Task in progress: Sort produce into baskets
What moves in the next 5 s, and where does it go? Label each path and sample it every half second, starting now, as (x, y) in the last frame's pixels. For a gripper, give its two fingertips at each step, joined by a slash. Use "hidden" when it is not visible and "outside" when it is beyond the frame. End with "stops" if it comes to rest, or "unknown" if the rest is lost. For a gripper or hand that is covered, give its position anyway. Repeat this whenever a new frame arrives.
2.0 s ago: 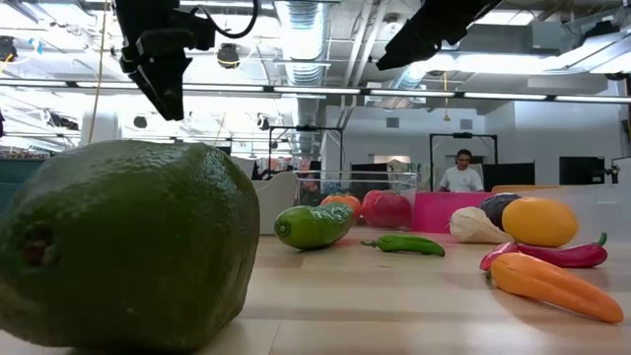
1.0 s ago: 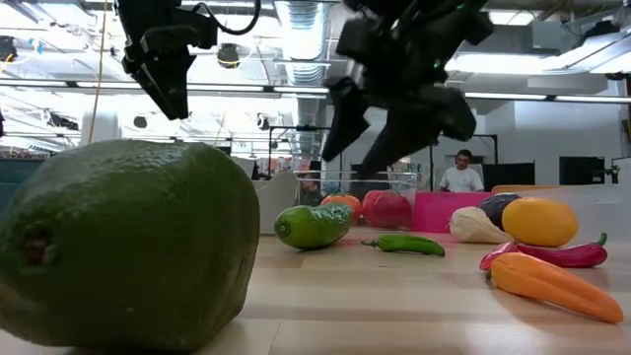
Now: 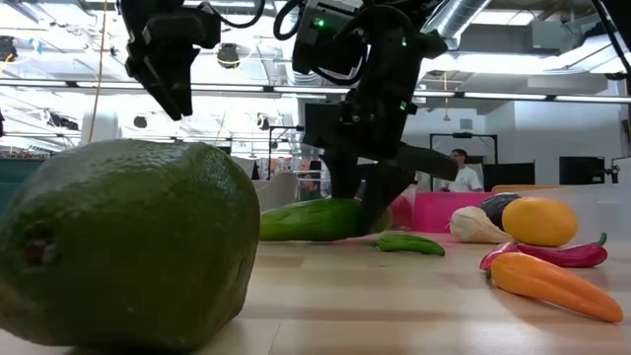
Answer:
green cucumber: (318, 220) (304, 181) (257, 117) (235, 94) (230, 90) (229, 89) (197, 109) (150, 100) (86, 100) (77, 100) hidden
robot's left gripper: (179, 121)/(188, 117) (237, 79)/(234, 59) (229, 75)/(222, 56) (217, 83)/(209, 66) (212, 82)/(207, 74) (212, 83)/(208, 75) (186, 101)/(183, 95) (140, 92)/(143, 89) (80, 92)/(85, 91) (68, 99)/(73, 97) (49, 122)/(55, 124)
robot's right gripper: (360, 232)/(339, 222) (330, 196)/(318, 188) (274, 126)/(271, 125) (255, 106)/(254, 106) (249, 102)/(250, 102) (249, 102)/(250, 102) (276, 112)/(273, 111) (322, 115)/(314, 118) (319, 113)/(314, 117) (328, 94)/(316, 104) (329, 49)/(311, 73)

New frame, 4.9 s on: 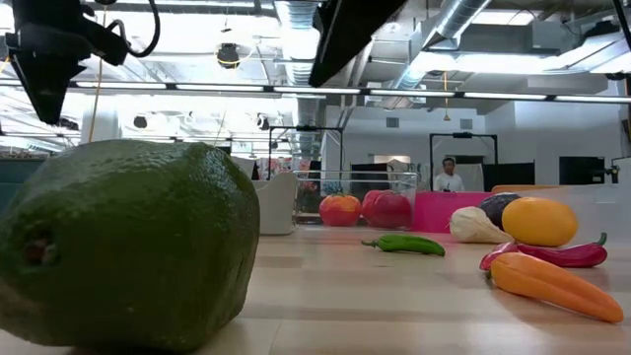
green avocado: (126, 246) (126, 246) (126, 246) (126, 246) (127, 246) (133, 249) (138, 252) (138, 254) (152, 247) (156, 247) (160, 247)
robot's left gripper: (46, 121)/(51, 124) (62, 124)/(70, 124) (69, 124)/(77, 123) (154, 68)/(163, 40) (153, 27)/outside (109, 41)/outside (128, 80)/outside (122, 175)/(286, 116) (141, 156)/(290, 101) (129, 170)/(265, 124) (130, 215)/(267, 169)
robot's right gripper: (328, 66)/(315, 85) outside/(294, 16) outside/(292, 22) (308, 22)/(288, 50) (363, 75)/(345, 84) (423, 74)/(406, 81) (451, 101)/(434, 105) stops

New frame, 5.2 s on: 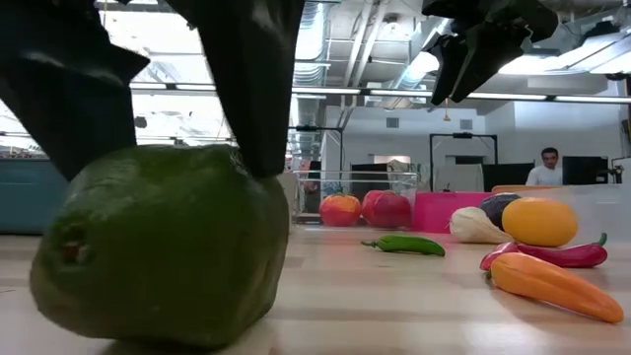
green avocado: (162, 247) (162, 246) (175, 246) (168, 245) (144, 148) (244, 48) (215, 93) (176, 133) (168, 156) hidden hidden
robot's left gripper: (131, 218)/(260, 177) (141, 217)/(255, 178) (157, 243)/(283, 205) (156, 265)/(268, 245) (157, 187)/(215, 169) (240, 59)/(252, 53) (219, 95)/(224, 99) (168, 135)/(173, 140) (160, 153)/(167, 161) (163, 155)/(173, 163) (200, 144)/(213, 146)
robot's right gripper: (452, 101)/(433, 104) (452, 101)/(433, 104) (452, 100)/(433, 104) (452, 100)/(433, 103) (453, 101)/(434, 104) (452, 100)/(434, 104) (451, 100)/(434, 104) (451, 100)/(434, 105) (451, 100)/(434, 105) (443, 95)/(440, 107) (428, 60)/(422, 85)

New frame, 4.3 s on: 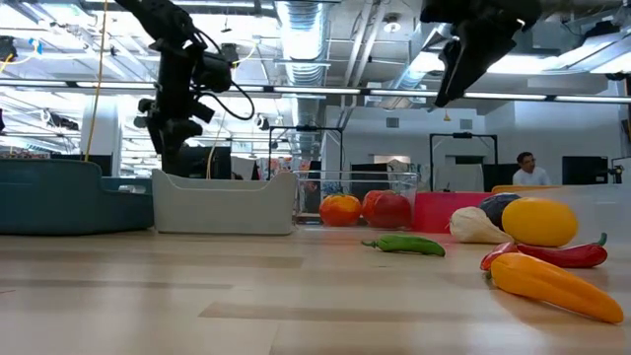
green chili pepper: (406, 245) (406, 245) (406, 245) (411, 244) (418, 244) (426, 244) (407, 234) (302, 148) (283, 118) (274, 117) hidden
robot's left gripper: (159, 154)/(168, 163) (184, 151)/(197, 157) (229, 134)/(242, 132) (248, 128)/(258, 125) (254, 125)/(263, 122) (257, 124)/(265, 120) (254, 107)/(262, 102) (220, 49)/(226, 33) (215, 31)/(215, 4) (250, 32)/outside (244, 38)/(238, 3)
robot's right gripper: (447, 98)/(437, 106) (437, 67)/(433, 87) (410, 132)/(404, 143) (405, 236)/(400, 227) (412, 243)/(408, 237) (416, 245)/(414, 243) (399, 240)/(399, 239) (288, 143)/(289, 143) (275, 103)/(277, 104) (275, 106)/(277, 107) (246, 126)/(254, 130)

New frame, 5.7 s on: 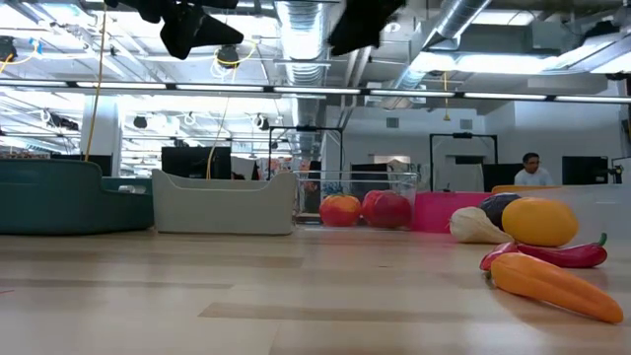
red chili pepper: (564, 254) (564, 254) (564, 254) (564, 254) (564, 254) (563, 254) (560, 252) (556, 248) (433, 159) (296, 126) (264, 119)
robot's left gripper: (243, 38)/(238, 7) (244, 42)/(239, 13) (246, 46)/(240, 18) (246, 46)/(240, 18) (246, 46)/(240, 18) (245, 46)/(239, 16) (245, 46)/(239, 16) (245, 46)/(239, 16) (242, 5)/outside outside (190, 2)/outside
robot's right gripper: (326, 47)/(330, 57) outside outside/(563, 45) outside/(589, 137) (576, 211)/(532, 205) (594, 252)/(555, 245) (569, 256)/(552, 253) (555, 246)/(553, 245) (432, 158)/(430, 158) (271, 126)/(272, 126) (262, 111)/(263, 111)

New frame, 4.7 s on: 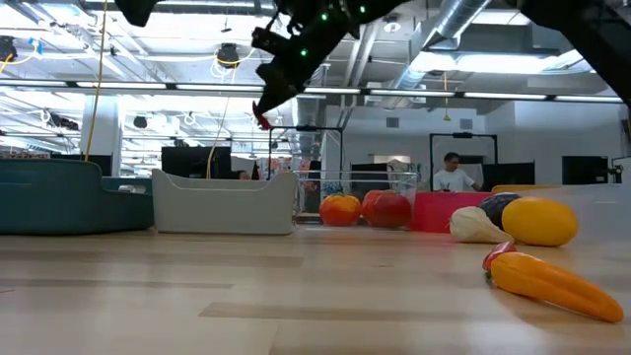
robot's left gripper: outside (189, 7)/outside (187, 10)/outside (157, 5)/outside (94, 8)/outside outside outside outside outside outside outside
robot's right gripper: (259, 113)/(260, 112) (264, 112)/(267, 113) (258, 107)/(266, 110) (260, 112)/(268, 115) (264, 116)/(271, 119) (282, 132)/(288, 135) (296, 93)/(300, 99) (334, 25)/(335, 34) outside outside outside

